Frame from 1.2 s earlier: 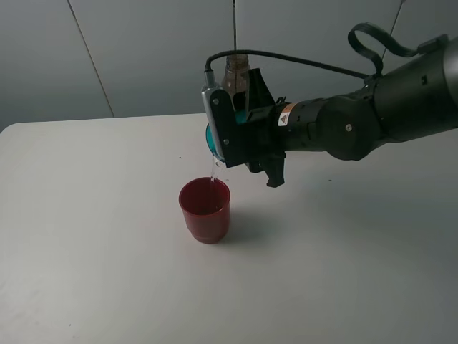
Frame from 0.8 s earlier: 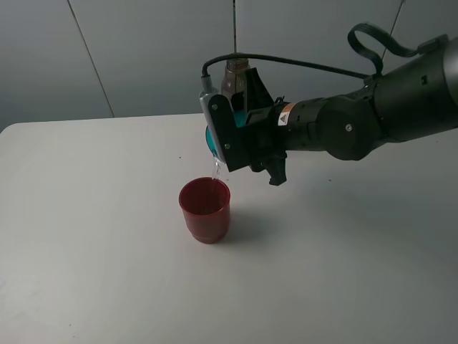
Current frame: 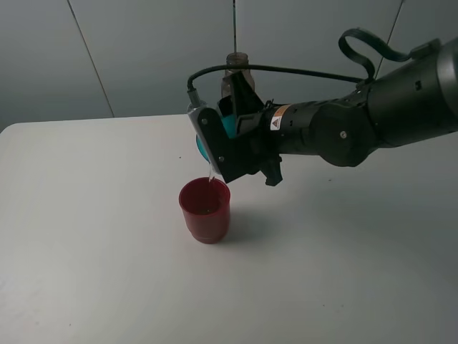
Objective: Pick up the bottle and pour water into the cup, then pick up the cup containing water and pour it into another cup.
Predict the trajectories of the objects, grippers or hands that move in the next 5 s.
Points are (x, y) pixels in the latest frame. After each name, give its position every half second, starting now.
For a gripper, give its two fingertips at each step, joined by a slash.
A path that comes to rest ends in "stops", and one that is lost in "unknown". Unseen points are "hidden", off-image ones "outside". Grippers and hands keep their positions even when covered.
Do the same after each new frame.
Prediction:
teal translucent cup: (219, 139) (215, 146) (213, 152) (212, 154) (213, 152) (232, 126) (259, 107) (295, 127) (301, 148) (297, 157) (295, 160)
black robot gripper: (223, 157)/(211, 120) (221, 162)/(204, 125) (221, 165)/(197, 129) (222, 164)/(196, 131) (220, 165)/(199, 130) (225, 144)/(226, 115) (238, 127)/(260, 105) (271, 135)/(297, 120) (276, 152)/(303, 139) (272, 160)/(299, 148) (267, 162)/(297, 147)

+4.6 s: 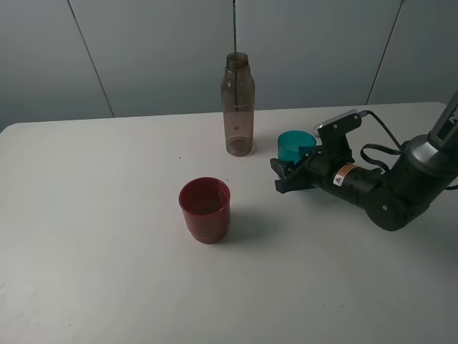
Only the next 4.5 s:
black robot gripper: (271, 162)/(298, 150) (265, 162)/(297, 146) (277, 127)/(302, 117) (346, 133)/(365, 117) outside outside outside outside outside outside

